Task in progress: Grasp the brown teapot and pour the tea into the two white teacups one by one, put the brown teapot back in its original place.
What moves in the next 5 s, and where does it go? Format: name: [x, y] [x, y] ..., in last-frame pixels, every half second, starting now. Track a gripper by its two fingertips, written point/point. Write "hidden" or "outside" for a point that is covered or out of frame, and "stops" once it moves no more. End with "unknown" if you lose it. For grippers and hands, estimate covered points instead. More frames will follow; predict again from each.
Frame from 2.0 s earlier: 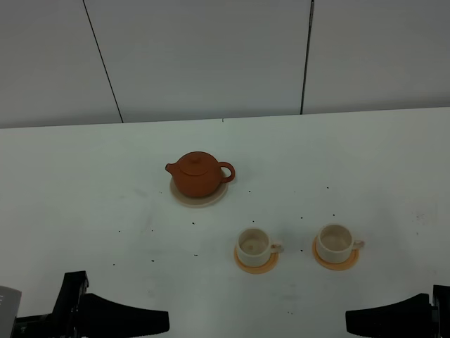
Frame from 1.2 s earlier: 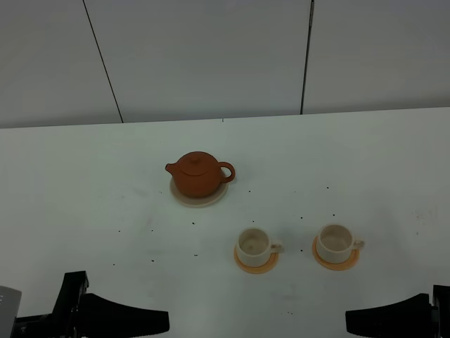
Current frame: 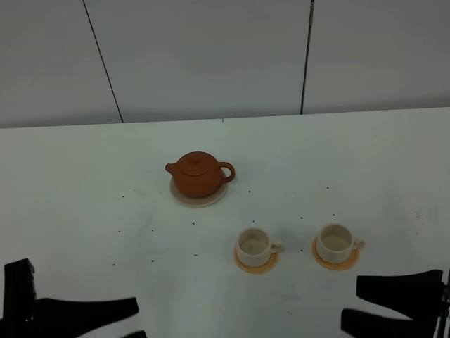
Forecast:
left gripper: [136, 306]/[145, 337] [111, 262]/[125, 284] [110, 261]/[123, 281] [110, 261]/[123, 281] [110, 261]/[123, 280] [111, 265]/[124, 285] [111, 268]/[124, 288] [111, 268]/[124, 288] [111, 268]/[124, 287] [110, 267]/[123, 287] [108, 265]/[121, 284]
right gripper: [357, 287]/[342, 320] [433, 222]/[419, 244] outside outside outside outside outside outside outside outside outside

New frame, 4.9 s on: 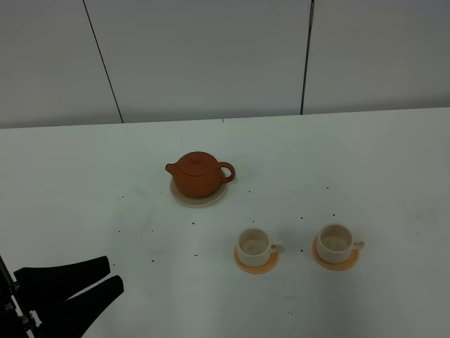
left gripper: [108, 265]/[121, 284] [111, 267]/[123, 287] [113, 271]/[126, 291] [114, 272]/[127, 292] [114, 272]/[127, 292] [114, 272]/[127, 292] [114, 272]/[127, 292] [118, 276]/[130, 298] [118, 277]/[131, 299] [119, 278]/[131, 298] [110, 260]/[122, 275]

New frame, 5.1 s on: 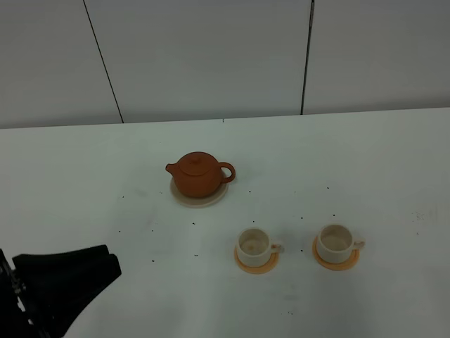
left gripper: [107, 253]/[118, 265] [95, 163]/[95, 169] [117, 139]/[116, 146] [164, 130]/[163, 137] [212, 121]/[210, 128] [248, 112]/[248, 119] [257, 102]/[249, 110] [247, 77]/[242, 89] [241, 117]/[242, 129] [219, 133]/[217, 144] [213, 141]/[215, 153]

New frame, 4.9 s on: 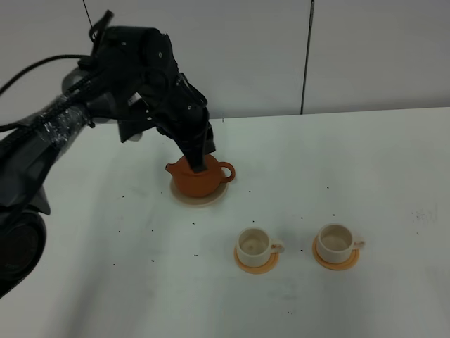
left gripper: [212, 138]/[214, 150] [221, 155]/[223, 167] [226, 160]/[227, 172] [223, 155]/[225, 167] [224, 157]/[226, 168] [228, 162]/[229, 173] [229, 162]/[230, 173] [230, 163]/[230, 172] [230, 164]/[230, 172] stops

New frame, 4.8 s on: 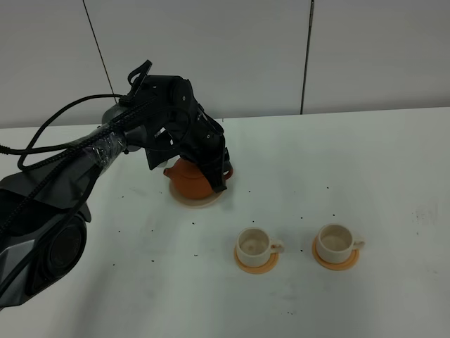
brown teapot: [197, 177] [196, 177] [184, 183] [184, 184] [183, 183] [182, 182] [183, 179] [182, 170] [190, 167] [194, 164] [194, 162]
beige round saucer: [198, 187] [198, 187] [190, 192] stops
left gripper: [230, 167]/[230, 171] [229, 168]/[229, 172] [216, 173]/[216, 178] [214, 174]/[215, 179] [213, 172]/[214, 177] [212, 169]/[212, 173] [211, 166]/[212, 171] [211, 161]/[210, 166] [217, 163]/[215, 168] stops

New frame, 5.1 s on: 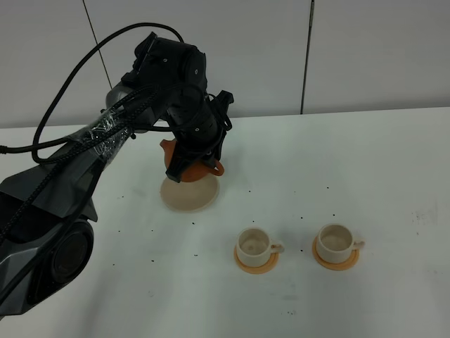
brown teapot: [191, 160] [192, 154] [194, 156] [199, 155] [203, 155] [214, 154] [229, 152] [232, 152] [233, 152] [237, 154] [240, 156]
left gripper: [216, 163]/[212, 167] [213, 163]/[209, 166] [216, 164]/[212, 167] [219, 165]/[215, 168] [222, 166]/[218, 169] [228, 167]/[223, 169] [233, 169]/[227, 170] [232, 169]/[226, 169] [232, 170]/[225, 169] [235, 171]/[228, 171] [238, 173]/[231, 172]

